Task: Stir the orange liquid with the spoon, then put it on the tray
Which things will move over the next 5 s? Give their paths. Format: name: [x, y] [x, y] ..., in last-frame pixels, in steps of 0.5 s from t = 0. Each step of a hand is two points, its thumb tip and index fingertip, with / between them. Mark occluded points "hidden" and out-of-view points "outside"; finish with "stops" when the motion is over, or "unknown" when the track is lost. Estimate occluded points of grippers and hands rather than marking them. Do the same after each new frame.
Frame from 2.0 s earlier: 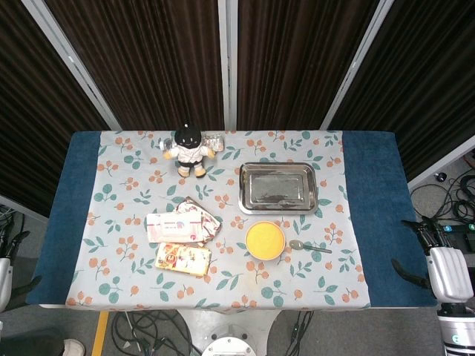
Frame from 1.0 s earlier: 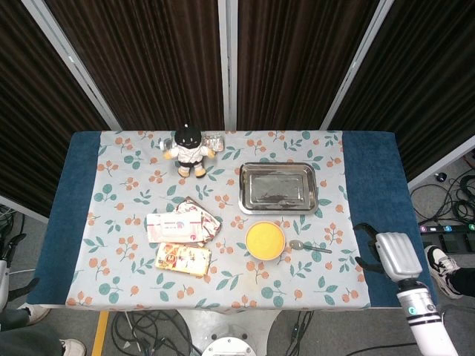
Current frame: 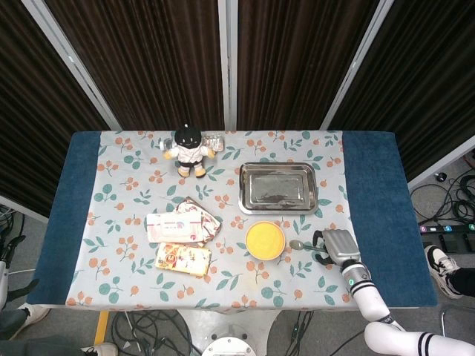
metal spoon: [309, 247] [308, 248] [306, 248] [307, 247] [309, 247] [298, 229] [271, 234] stops
left robot hand: [39, 280]/[25, 236] [37, 280]/[23, 237] [35, 280]/[22, 237] [34, 281]/[19, 238] [32, 283]/[17, 240] [31, 284]/[16, 241] [28, 286]/[12, 243] [28, 286]/[12, 243] outside outside outside
right robot hand: [316, 255]/[314, 245] [314, 252]/[313, 245] [312, 252]/[311, 245] [313, 250]/[312, 244] [315, 248]/[312, 242] [304, 228]/[301, 222] [278, 231]/[273, 226] stops

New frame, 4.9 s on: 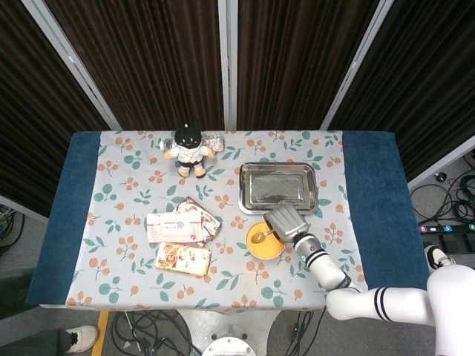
metal spoon: [269, 233] [270, 225] [275, 225] [266, 230] [266, 232] [271, 226] [264, 233] [267, 236] [271, 232] [267, 231] [264, 237]
right robot hand: [275, 233]/[270, 227] [274, 225]/[269, 220] [278, 221]/[271, 217] [268, 229]/[260, 225] [269, 230]/[262, 226] [273, 224]/[266, 219] [266, 232]/[259, 227] [268, 234]/[262, 229] [275, 228]/[267, 224] [270, 229]/[262, 224] [266, 235]/[257, 231]

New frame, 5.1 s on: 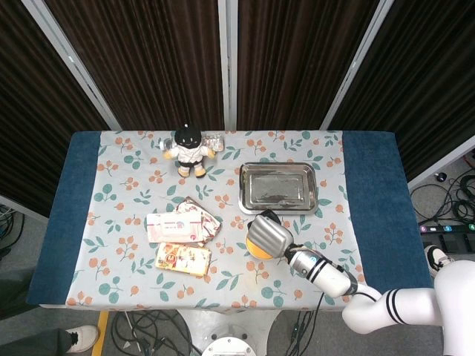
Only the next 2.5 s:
metal spoon: [263, 238] [267, 236] [272, 226] [279, 211] [281, 196] [281, 194]
right robot hand: [265, 236]/[257, 232] [269, 234]/[261, 230] [275, 225]/[267, 221] [286, 209]/[280, 204] [289, 196]/[284, 191] [290, 194]/[287, 187]

